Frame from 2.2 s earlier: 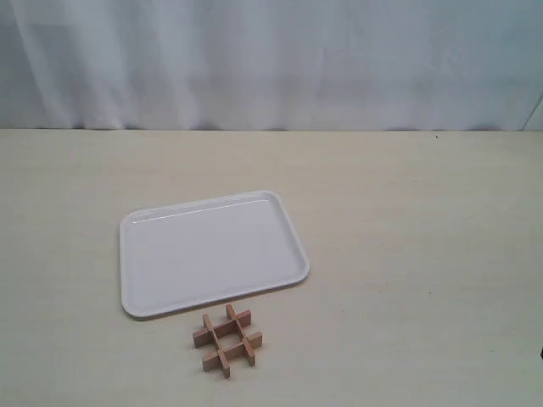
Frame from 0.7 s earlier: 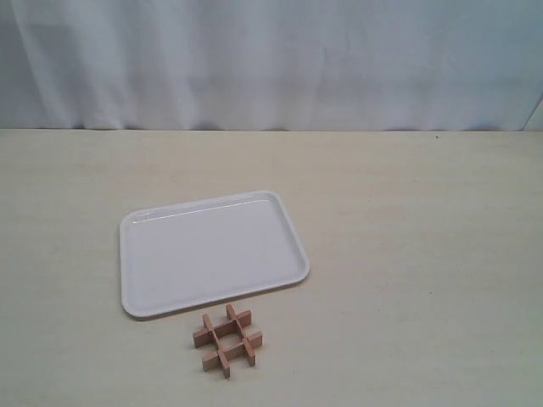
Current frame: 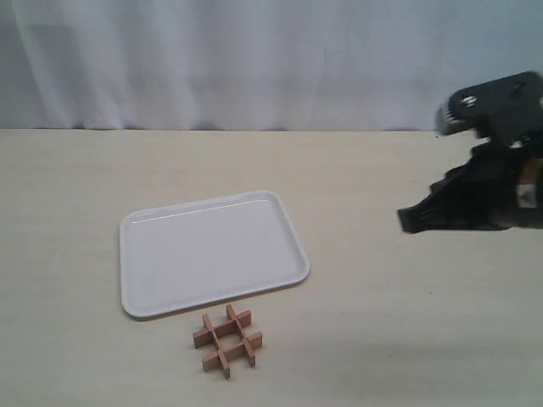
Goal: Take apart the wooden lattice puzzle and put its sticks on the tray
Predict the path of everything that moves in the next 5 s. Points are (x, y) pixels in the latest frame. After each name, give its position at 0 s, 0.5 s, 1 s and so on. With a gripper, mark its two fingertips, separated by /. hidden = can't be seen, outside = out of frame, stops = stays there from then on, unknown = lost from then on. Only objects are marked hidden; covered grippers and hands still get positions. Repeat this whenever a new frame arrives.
notched wooden stick: (241, 335) (241, 335) (241, 335) hidden (225, 340) (225, 338) (223, 327) (221, 271) (245, 188) (249, 204) (251, 214)
notched wooden stick: (216, 345) (216, 345) (216, 345) (216, 345) (210, 354) (206, 358) stops
notched wooden stick: (232, 352) (232, 352) (232, 352) (230, 353) hidden hidden hidden (222, 356) stops
notched wooden stick: (222, 329) (222, 329) (222, 329) (222, 330) (212, 337) (204, 341) stops
robot's right gripper: (439, 190)/(443, 188) (305, 318)/(308, 315) (261, 377)/(270, 368) (235, 377)/(257, 356) (238, 370)/(249, 359) (243, 363)/(247, 358) (241, 356)/(245, 351) (246, 289)/(251, 284) (259, 204)/(262, 201) (259, 222)/(262, 220) (264, 229)/(270, 224)

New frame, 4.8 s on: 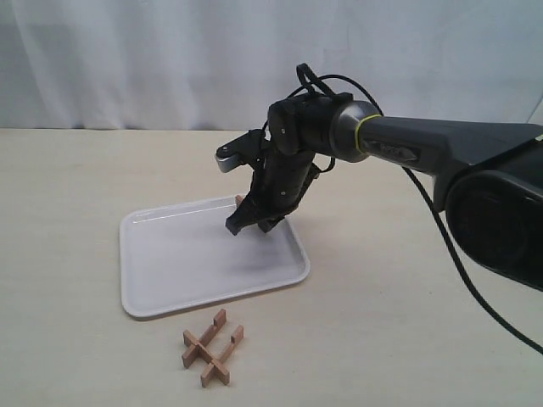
notched wooden stick: (206, 357) (206, 357) (206, 357) (206, 357) (206, 357) (206, 357) (204, 357) (203, 359) (210, 355) (210, 348) (201, 322)
robot's right gripper: (265, 228)/(269, 225) (257, 233)/(276, 219) (266, 208)/(288, 194) (255, 308)/(277, 281) (209, 399)/(234, 364) (206, 395)/(228, 361) (215, 390)/(237, 358) (221, 380)/(230, 366) (230, 378)/(233, 373) (232, 374)/(236, 368) (222, 344)/(226, 339)

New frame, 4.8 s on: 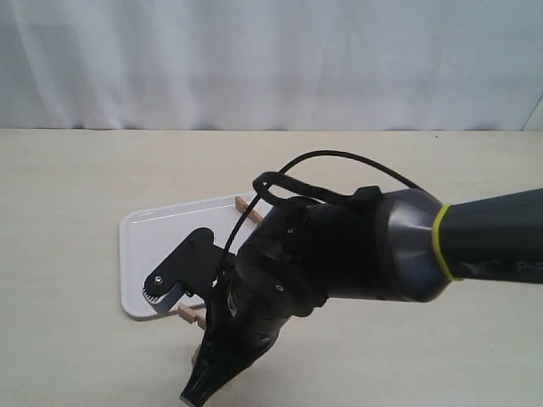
notched wooden stick: (203, 325) (198, 317) (210, 206) (218, 216) (224, 222) (227, 225) stops
robot's right gripper: (225, 354)/(229, 348) (222, 343)/(226, 337) (229, 232)/(233, 228) (233, 221)/(236, 219) (241, 238)/(245, 235) (236, 243)/(251, 232) (246, 215)/(265, 203) (247, 337)/(266, 319) (221, 342)/(244, 327) (220, 342)/(245, 327) (218, 344)/(255, 321)

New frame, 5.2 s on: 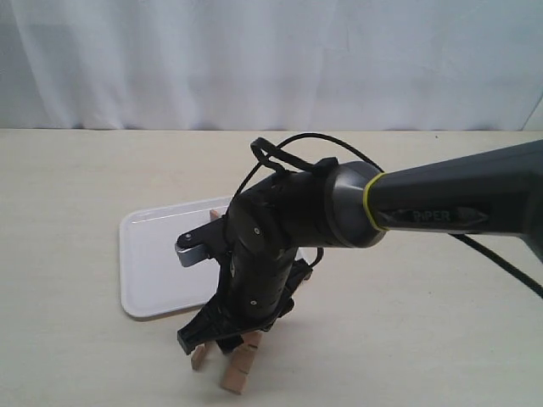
notched wooden stick: (242, 362) (242, 362) (241, 363) (242, 363) (253, 342) (246, 219) (187, 184) (181, 206) (183, 236) stops
robot's right gripper: (221, 349)/(258, 326) (235, 353)/(270, 328) (227, 350)/(267, 329) (234, 355)/(263, 341) (245, 339)/(270, 320) (236, 204)/(261, 189) (179, 163)/(203, 151) (173, 209)/(196, 197) (177, 223)/(199, 211) (167, 212)/(204, 194) (187, 247)/(223, 222)

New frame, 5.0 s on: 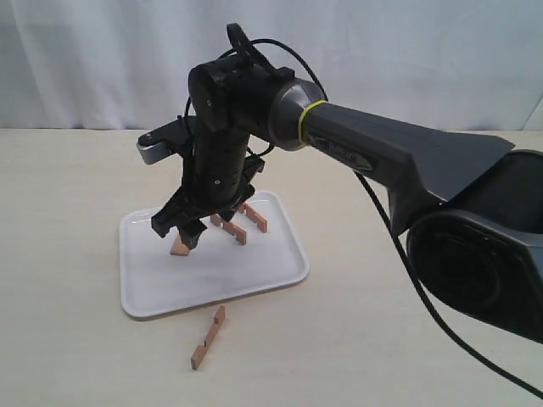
notched wooden stick: (209, 338) (209, 338) (209, 338) (209, 339) (208, 339) (205, 334) (194, 341) (190, 343) (192, 343) (190, 344) (160, 283)
robot's right gripper: (187, 242)/(224, 217) (186, 287)/(215, 252) (112, 307)/(131, 265) (113, 356)/(98, 298) (216, 344)/(186, 302) (203, 338)/(197, 329) (179, 307)/(177, 304) (199, 356)/(188, 310) (220, 362)/(207, 322) (219, 354)/(211, 332) (187, 294)/(183, 269)

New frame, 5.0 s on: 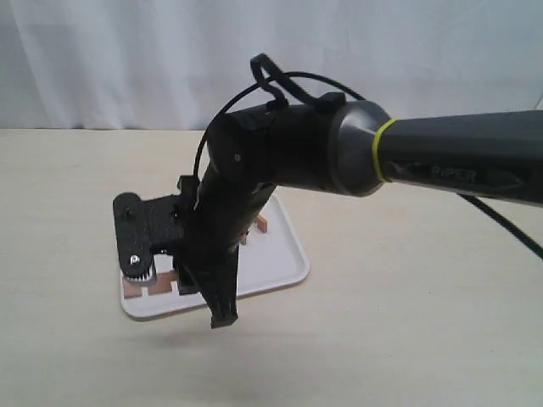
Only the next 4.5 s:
notched wooden stick: (160, 283) (204, 247) (220, 249) stops
robot's right gripper: (187, 294)/(183, 269) (223, 264)/(228, 245) (236, 265)/(243, 248) (211, 197)/(228, 174) (437, 199)/(441, 198) outside outside outside outside outside

